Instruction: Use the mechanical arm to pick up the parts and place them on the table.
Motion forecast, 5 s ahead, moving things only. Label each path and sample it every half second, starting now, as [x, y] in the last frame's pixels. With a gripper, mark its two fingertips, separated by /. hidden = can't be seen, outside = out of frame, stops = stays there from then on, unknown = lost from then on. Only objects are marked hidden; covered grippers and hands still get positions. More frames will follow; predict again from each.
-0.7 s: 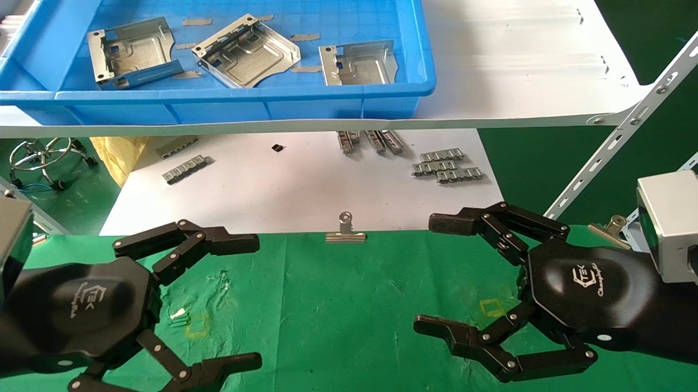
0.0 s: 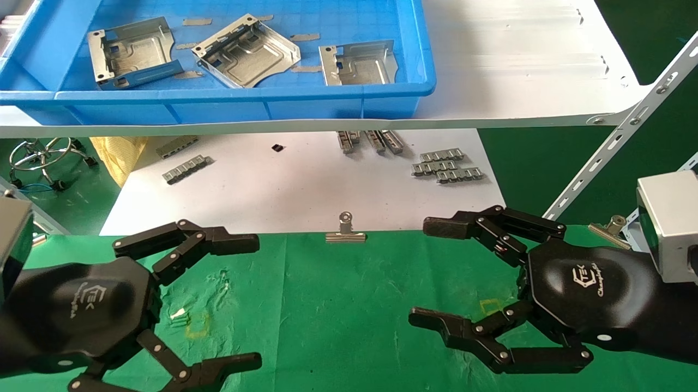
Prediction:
silver sheet-metal bracket: [246, 51] [246, 51] [246, 51] [246, 51] [246, 51] [246, 51] [246, 51] [246, 51] [246, 29] [246, 2] [253, 104]
left gripper: [258, 243]/[261, 360] [258, 243]/[261, 360] [258, 243]/[261, 360] [251, 157]/[264, 258] [239, 23]/[270, 71] [228, 12]/[266, 32] [217, 15]/[253, 47] [221, 26]/[246, 49] outside outside [263, 87]/[279, 107]
right gripper: [424, 226]/[410, 316] [413, 242]/[404, 293] [405, 255]/[402, 274] [405, 261]/[404, 268] [405, 261]/[404, 268] [405, 261]/[404, 268] [405, 261]/[404, 268] [405, 261]/[404, 268] [405, 257]/[402, 272] [406, 253]/[400, 278] [417, 235]/[406, 302]

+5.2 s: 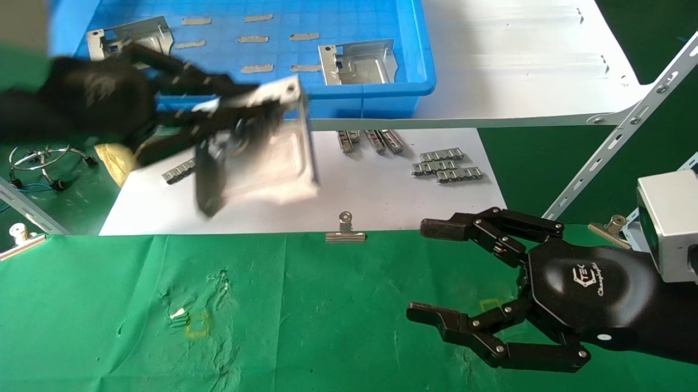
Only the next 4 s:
silver sheet-metal bracket: [255, 145] [192, 286] [187, 316] [188, 309] stops
left gripper: [263, 87]/[279, 107] [208, 243]/[212, 259] [203, 279]/[203, 293] [205, 255]/[206, 283] [191, 239]/[205, 283] [193, 228]/[211, 280] [210, 216]/[227, 275] [229, 220]/[241, 299] [248, 229]/[255, 329]

